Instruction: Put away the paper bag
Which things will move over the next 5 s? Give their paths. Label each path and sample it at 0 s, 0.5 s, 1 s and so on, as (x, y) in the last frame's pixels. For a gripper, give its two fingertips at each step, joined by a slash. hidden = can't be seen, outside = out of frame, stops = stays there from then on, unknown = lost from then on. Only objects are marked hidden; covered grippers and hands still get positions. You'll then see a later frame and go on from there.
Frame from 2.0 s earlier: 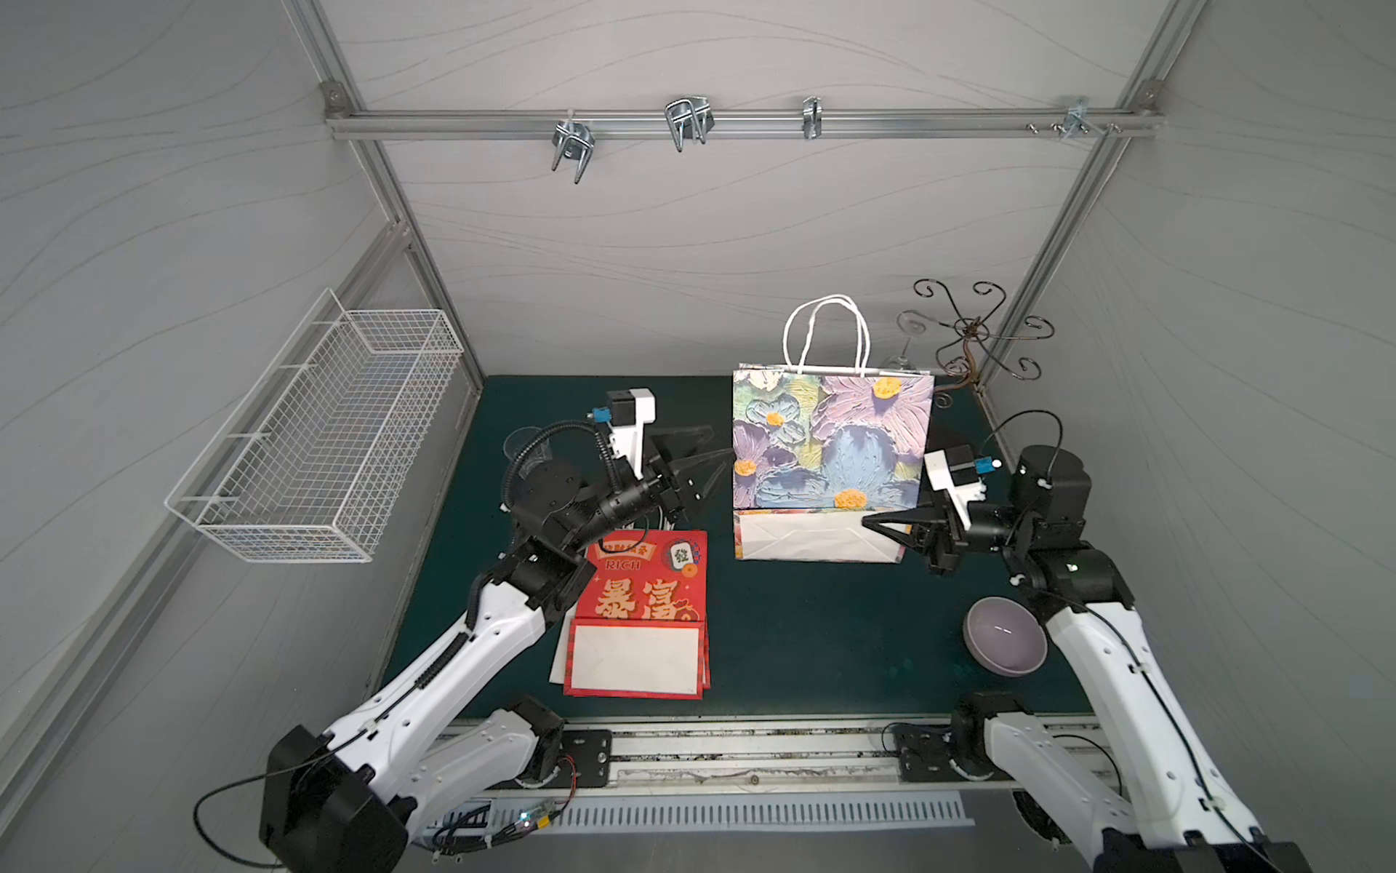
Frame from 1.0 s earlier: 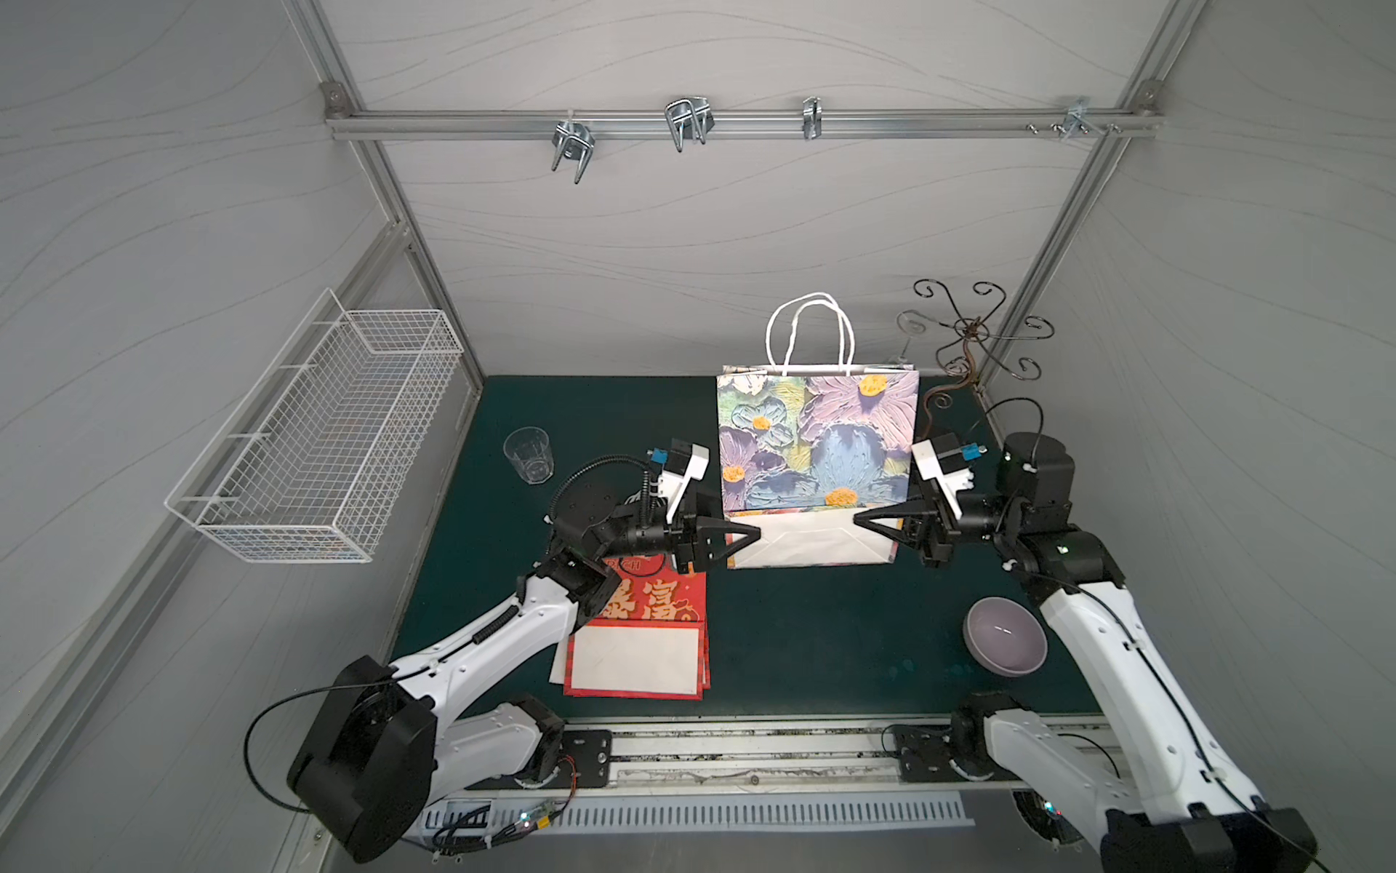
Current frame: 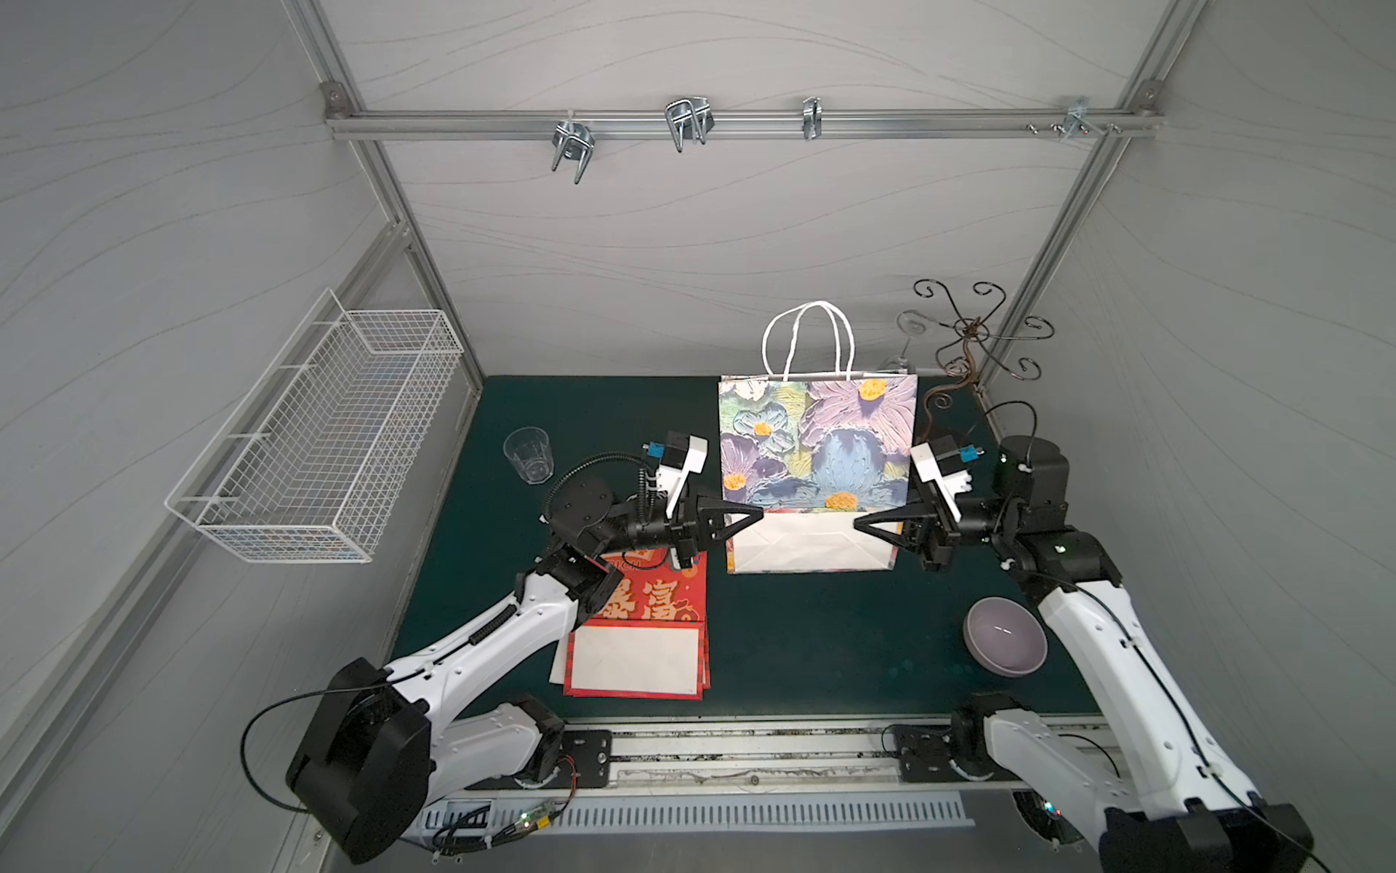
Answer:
robot's left gripper: (762, 510)/(762, 510) (761, 496)/(761, 497) (757, 471)/(757, 472) (747, 440)/(747, 440) (738, 406)/(740, 415) (730, 403)/(741, 447) (744, 493)/(751, 540) (752, 513)/(752, 514) (751, 518)/(751, 518) (752, 525)/(752, 525) (751, 536)/(751, 536)

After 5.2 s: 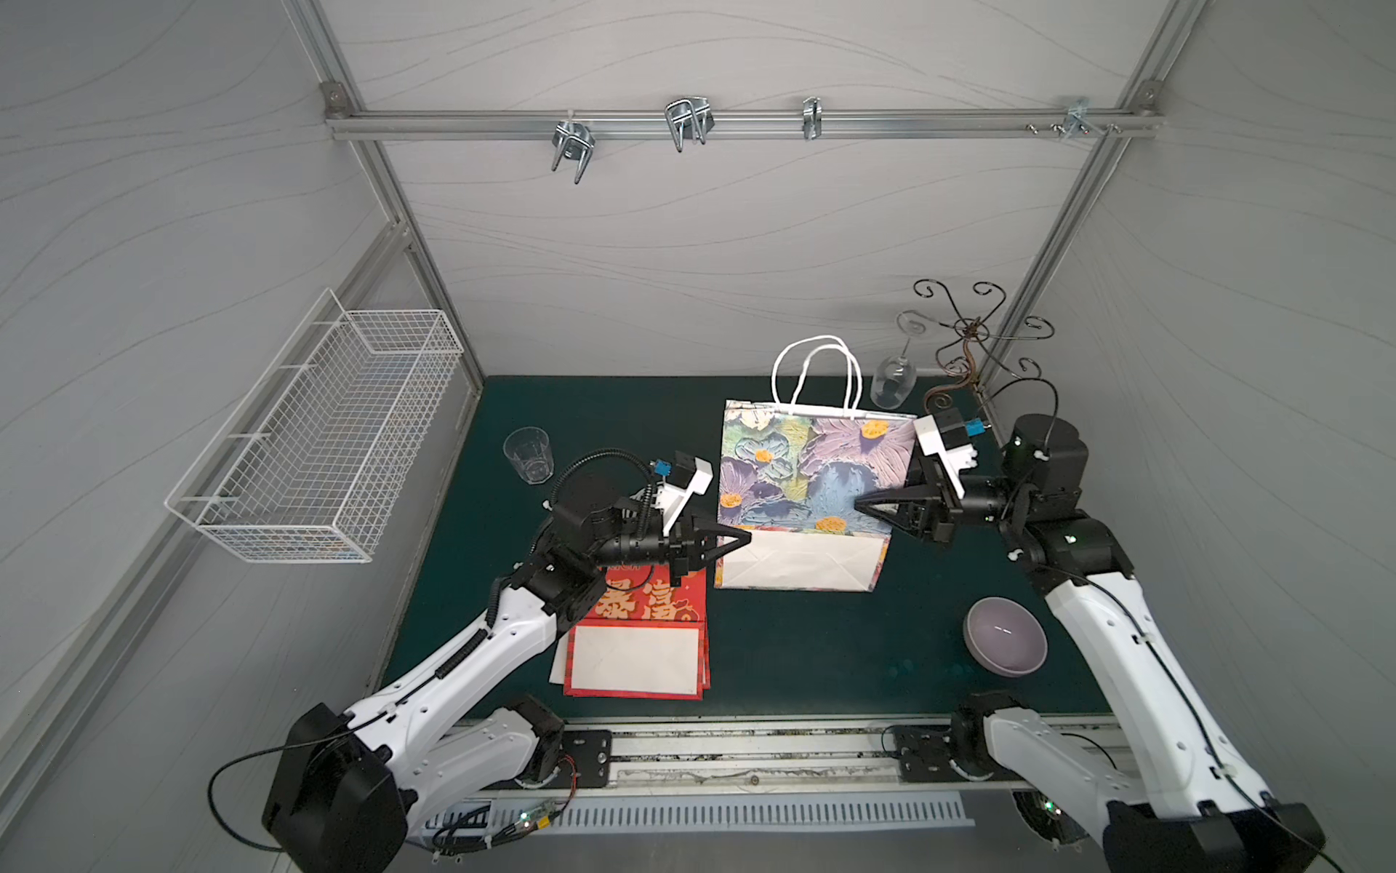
floral paper bag: (811, 491) (810, 513) (802, 512) (796, 491) (801, 482) (792, 487) (727, 529) (641, 590) (630, 600) stops
robot's left gripper: (750, 537)/(750, 538) (748, 547)/(748, 547) (745, 551)/(745, 551) (741, 539)/(741, 539) (744, 535)/(744, 535) (730, 509)/(743, 541) (577, 489)/(635, 489) (521, 519)/(581, 500) (518, 536)/(577, 513) (496, 545)/(557, 519) (500, 556)/(555, 538)
robot's right gripper: (857, 501)/(854, 488) (861, 473)/(860, 471) (865, 468)/(866, 452) (873, 535)/(895, 487) (853, 542)/(851, 512) (845, 516)/(845, 515) (764, 558)/(764, 557) (659, 613)/(660, 612) (667, 614)/(676, 612) (724, 538)/(768, 526) (898, 512)/(950, 518)

